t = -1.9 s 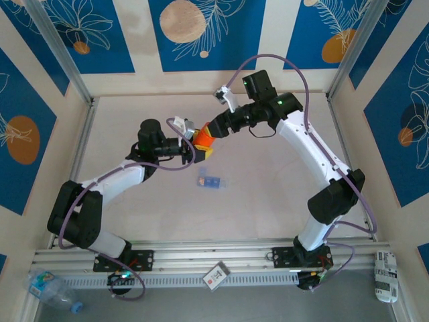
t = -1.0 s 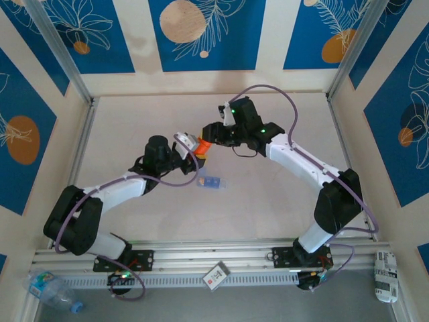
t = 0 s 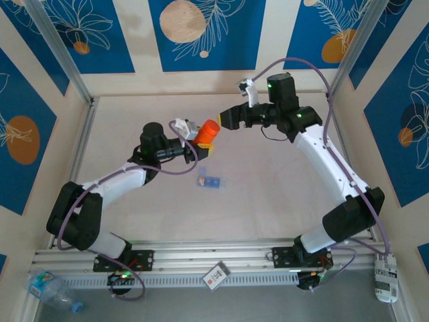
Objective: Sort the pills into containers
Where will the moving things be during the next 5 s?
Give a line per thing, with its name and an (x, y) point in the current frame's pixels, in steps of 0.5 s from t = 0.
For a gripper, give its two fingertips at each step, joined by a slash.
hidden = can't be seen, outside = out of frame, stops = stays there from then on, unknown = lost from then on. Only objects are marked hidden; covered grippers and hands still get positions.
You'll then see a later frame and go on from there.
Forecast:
robot's right gripper: (217, 119)/(229, 113) (209, 132)/(215, 128) (206, 133)/(212, 133) (206, 129)/(217, 134) (217, 115)/(229, 111) (206, 133)/(216, 126) (207, 131)/(211, 130) (206, 128)/(214, 128) (210, 126)/(220, 120) (210, 132)/(216, 128) (208, 133)/(215, 129)

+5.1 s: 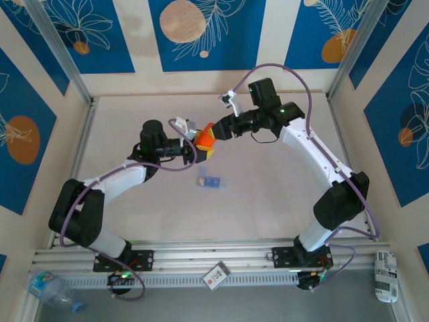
orange pill bottle: (206, 138) (205, 139) (206, 141) (206, 137) (206, 135) (204, 133) (202, 152) (202, 171) stops
blue translucent pill organizer: (209, 182) (209, 182) (209, 182) (209, 182) (209, 182) (209, 182) (210, 196) (211, 209) stops
small peach pill: (202, 181) (202, 181) (202, 181) (202, 181) (202, 181) (202, 181) (202, 201) (202, 221) stops
robot's left gripper: (211, 139)/(214, 149) (211, 141)/(214, 151) (206, 143)/(212, 153) (209, 135)/(214, 145) (212, 137)/(215, 147) (211, 137)/(214, 147) (207, 135)/(214, 154) (201, 133)/(211, 150) (189, 124)/(205, 139) (182, 126)/(200, 138) (155, 125)/(177, 128)
robot's right gripper: (208, 134)/(215, 130) (208, 135)/(214, 132) (206, 135)/(214, 137) (217, 127)/(230, 126) (208, 137)/(218, 131) (207, 138)/(213, 135) (218, 129)/(222, 129) (232, 140)/(238, 140) (219, 154)/(230, 153) (206, 180)/(220, 176) (202, 176)/(220, 169)

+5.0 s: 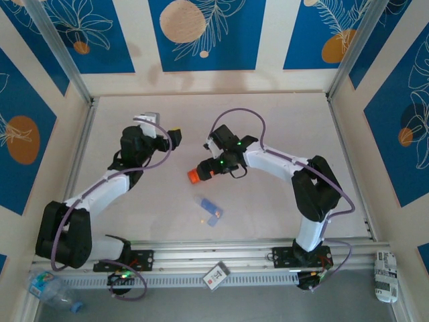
blue translucent pill organizer: (211, 209) (211, 209) (211, 209) (211, 209) (211, 209) (211, 210) (213, 210) (222, 206) (230, 191) (231, 180) (229, 177)
robot's right gripper: (202, 176)/(220, 168) (200, 196)/(215, 186) (200, 203)/(211, 195) (198, 204)/(208, 197) (199, 204)/(207, 198) (201, 205)/(207, 201) (204, 204)/(208, 202) (213, 199)/(217, 198) (227, 180)/(230, 181) (230, 168)/(233, 171) (230, 164)/(234, 168)

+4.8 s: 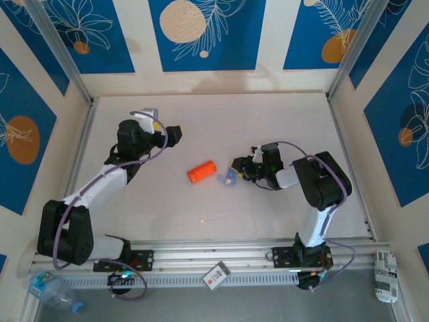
robot's left gripper: (159, 124)/(179, 126) (163, 124)/(183, 127) (164, 126)/(185, 131) (173, 135)/(194, 141) (190, 155)/(210, 164) (196, 167)/(216, 178) (199, 167)/(219, 180) (204, 165)/(223, 177) (210, 166)/(229, 179) (215, 167)/(234, 180) (212, 169)/(232, 181)
robot's right gripper: (230, 165)/(234, 169) (229, 162)/(235, 168) (241, 162)/(251, 170) (246, 172)/(253, 175) (238, 160)/(245, 163) (232, 162)/(240, 164) (232, 164)/(239, 165) stops

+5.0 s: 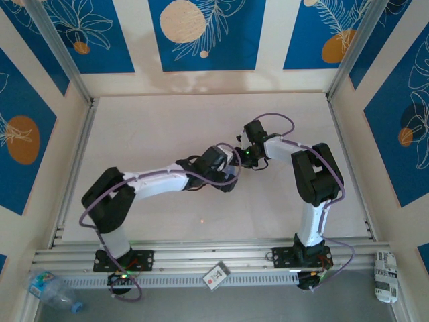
robot's left gripper: (212, 169)/(232, 181) (221, 171)/(221, 171) (224, 176)/(224, 176) (227, 176)/(227, 177) (229, 181)/(229, 181) (230, 181)/(230, 181) (231, 182)/(232, 182) (231, 182)/(231, 182) (227, 167)/(238, 174) (159, 114)/(184, 118) (127, 133)/(152, 133)
robot's right gripper: (230, 164)/(236, 165) (229, 164)/(235, 165) (229, 164)/(235, 165) (229, 164)/(235, 165) (229, 164)/(235, 165) (229, 164)/(235, 165) (229, 164)/(235, 165) (229, 164)/(235, 165) (229, 159)/(235, 161) (248, 120)/(263, 126) (252, 130)/(272, 135)

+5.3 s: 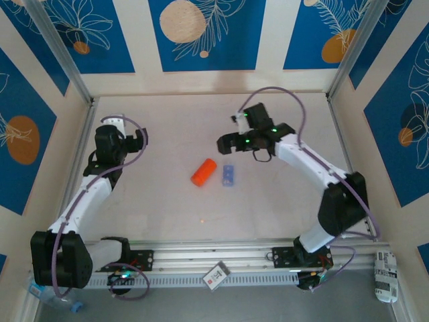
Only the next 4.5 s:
orange pill bottle: (204, 172) (204, 172) (203, 171) (201, 168) (198, 164) (199, 164) (200, 165) (202, 164) (205, 158) (207, 158)
robot's left gripper: (116, 133)/(141, 130) (121, 136)/(145, 133) (122, 137)/(145, 132) (127, 139)/(149, 133) (147, 146)/(164, 137) (165, 172)/(181, 163) (182, 173)/(198, 164) (190, 169)/(204, 159) (191, 160)/(203, 150) (175, 136)/(186, 125)
robot's right gripper: (222, 146)/(243, 141) (207, 180)/(222, 162) (207, 187)/(214, 166) (198, 175)/(207, 154) (205, 134)/(223, 129) (193, 151)/(206, 150) (198, 158)/(212, 159) (200, 156)/(214, 159) (202, 148)/(216, 154) (206, 142)/(222, 150)

